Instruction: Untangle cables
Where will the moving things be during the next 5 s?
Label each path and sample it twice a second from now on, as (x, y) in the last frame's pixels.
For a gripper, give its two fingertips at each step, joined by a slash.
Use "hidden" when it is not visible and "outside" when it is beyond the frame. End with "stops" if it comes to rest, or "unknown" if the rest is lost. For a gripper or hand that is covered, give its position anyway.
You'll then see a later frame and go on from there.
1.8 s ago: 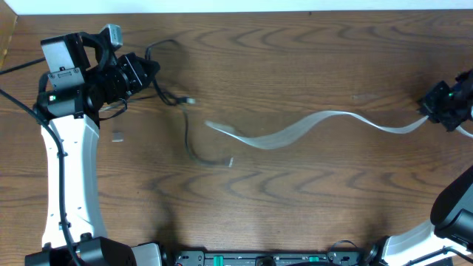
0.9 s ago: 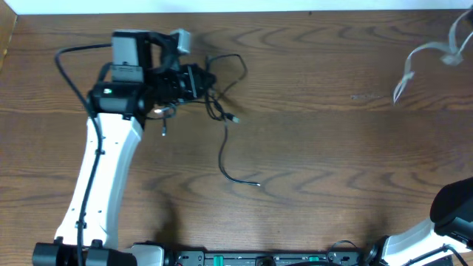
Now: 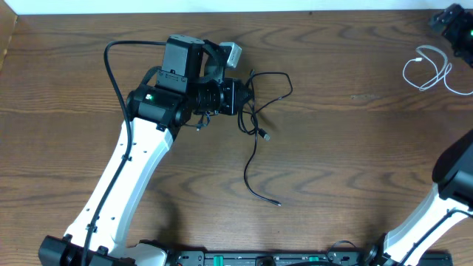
black cable: (251, 103) (254, 85) (250, 81) (249, 77) (272, 82) (326, 87) (348, 80) (339, 65) (331, 53) (326, 55) (307, 63)
looped black cable: (251, 135) (254, 115) (258, 111) (264, 108) (265, 106) (309, 112) (334, 115) (323, 112) (314, 110) (312, 110) (310, 110)
robot's left gripper: (251, 93)/(252, 93) (255, 72)/(257, 72) (252, 60)/(253, 60) (254, 52)/(255, 51) (223, 49)/(223, 48) (200, 74)/(201, 73) (203, 80)/(219, 75) (227, 71)/(251, 71) (295, 69)/(311, 82) (322, 76)/(324, 77) (292, 65)/(293, 65)
robot's right gripper: (435, 14)/(459, 37) (393, 15)/(413, 33) (292, 51)/(314, 55) (262, 69)/(281, 74) (290, 74)/(290, 74) (371, 74)/(371, 74) (324, 49)/(324, 49) outside outside (358, 5)/(358, 5) (401, 10)/(402, 10)

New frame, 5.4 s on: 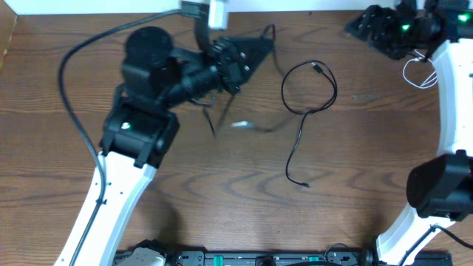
black cable: (248, 92) (227, 97) (251, 92) (225, 112) (235, 107) (261, 89) (375, 30) (402, 64) (429, 97) (451, 124) (451, 124)
robot's left gripper: (272, 42)/(273, 43) (256, 46)/(257, 47) (235, 60)/(235, 60) (236, 66)/(236, 67) (236, 66)/(236, 67) (235, 62)/(236, 63) (236, 55)/(238, 58) (245, 54)/(248, 54) (276, 70)/(287, 72) (293, 93)/(309, 103) (299, 96)/(311, 112)
robot's right gripper: (346, 29)/(367, 43) (309, 44)/(323, 38) (279, 74)/(279, 53) (253, 79)/(252, 73) (253, 77)/(252, 69) (268, 33)/(268, 33) outside outside outside outside (450, 26)/(466, 56)

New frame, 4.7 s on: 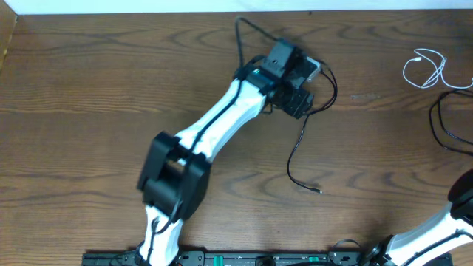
looped black cable: (307, 110) (308, 111) (308, 112) (308, 112) (308, 112) (308, 113) (308, 114) (304, 107) (288, 78) (275, 64) (268, 65)
robot's left gripper: (294, 94)/(311, 107) (301, 98)/(311, 111) (303, 109)/(304, 111) (306, 94)/(315, 109) (312, 102)/(317, 116) (312, 107)/(315, 115) (312, 104)/(319, 119) (313, 114)/(314, 117) (302, 91)/(303, 92) (277, 38)/(278, 38) (266, 42)/(268, 42)
robot's right gripper: outside (442, 25)/(460, 54) (439, 27)/(458, 55) (429, 26)/(450, 52) (429, 26)/(450, 52) (418, 25)/(441, 50) (413, 23)/(438, 47) (406, 21)/(431, 44) (390, 21)/(410, 42) (315, 21)/(331, 33) (272, 31)/(290, 41)

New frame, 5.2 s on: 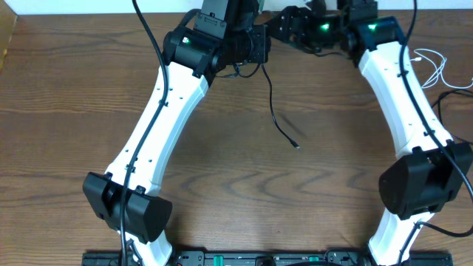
looped black cable: (266, 65) (269, 68) (317, 70) (443, 70) (459, 100) (448, 56) (445, 58) stops
robot's left gripper: (268, 43)/(269, 43) (277, 51)/(278, 51) (267, 48)/(285, 50) (263, 48)/(285, 49) (263, 47)/(285, 49) (262, 47)/(284, 51) (214, 61)/(250, 69) stops
robot's right gripper: (262, 29)/(277, 37) (264, 31)/(264, 31) (302, 27)/(302, 27) outside outside (458, 14)/(466, 44) (345, 35)/(377, 47) (352, 56)/(403, 54) (384, 75)/(444, 71) (385, 112)/(443, 108) (377, 105)/(429, 104)

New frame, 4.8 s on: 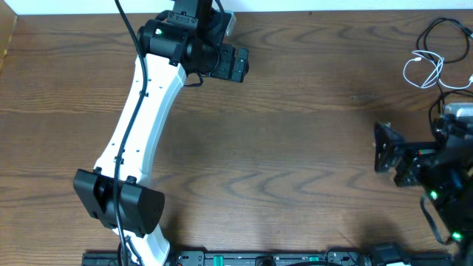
robot's left gripper: (211, 61)/(247, 69) (211, 61)/(247, 69) (211, 61)/(247, 69) (211, 61)/(247, 69) (211, 61)/(247, 69) (211, 61)/(247, 69) (200, 60)/(237, 69) (172, 67)/(211, 77) (142, 110)/(184, 117) (142, 139)/(182, 146) (141, 147)/(181, 154)
robot's right gripper: (377, 123)/(430, 120) (366, 123)/(412, 121) (356, 141)/(398, 141) (347, 147)/(391, 141) (351, 150)/(393, 147) stops

